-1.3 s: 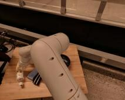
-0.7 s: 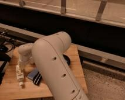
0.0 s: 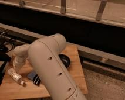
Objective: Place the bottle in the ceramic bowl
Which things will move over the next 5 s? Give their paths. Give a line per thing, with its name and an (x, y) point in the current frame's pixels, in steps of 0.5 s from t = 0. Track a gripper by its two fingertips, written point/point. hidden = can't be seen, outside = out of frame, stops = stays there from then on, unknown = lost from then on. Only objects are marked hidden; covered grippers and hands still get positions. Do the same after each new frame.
small clear bottle with white cap: (16, 76) (16, 77) (17, 77) (17, 77) (18, 77) (18, 77) (19, 77) (19, 77) (20, 76) (22, 73) (23, 71)
robot's right gripper: (9, 72)/(24, 70) (6, 73)/(22, 69) (3, 77)/(19, 71) (5, 79)/(20, 72) (9, 79)/(20, 74) (13, 76)/(17, 74) (14, 75)/(18, 74) (15, 75)/(19, 73) (17, 72)/(20, 70) (21, 62)/(25, 61) (22, 60)/(26, 59)

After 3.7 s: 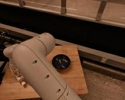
small clear bottle with white cap: (20, 77) (21, 75) (22, 72) (24, 70) (25, 67) (26, 65) (27, 63) (29, 60) (30, 58) (31, 55) (33, 53)
robot's right gripper: (15, 75)/(19, 73) (19, 67)/(22, 66) (22, 59)/(26, 59) (21, 62)/(25, 61) (22, 60)/(26, 60) (21, 55)/(25, 55) (19, 53)/(23, 53) (20, 56)/(24, 56) (24, 51)/(28, 51) (29, 47)/(34, 47) (31, 48)/(35, 48)

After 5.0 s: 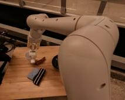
small clear bottle with white cap: (33, 53) (35, 54) (38, 55) (40, 55) (42, 56) (45, 57) (47, 58) (49, 59) (52, 60) (54, 61) (56, 61)
robot's right gripper: (31, 48)/(35, 48) (43, 44)/(46, 45) (49, 45)/(52, 47) (53, 50)/(57, 51) (56, 53)/(59, 54) (57, 56)/(60, 57) (57, 56)/(60, 57) stops

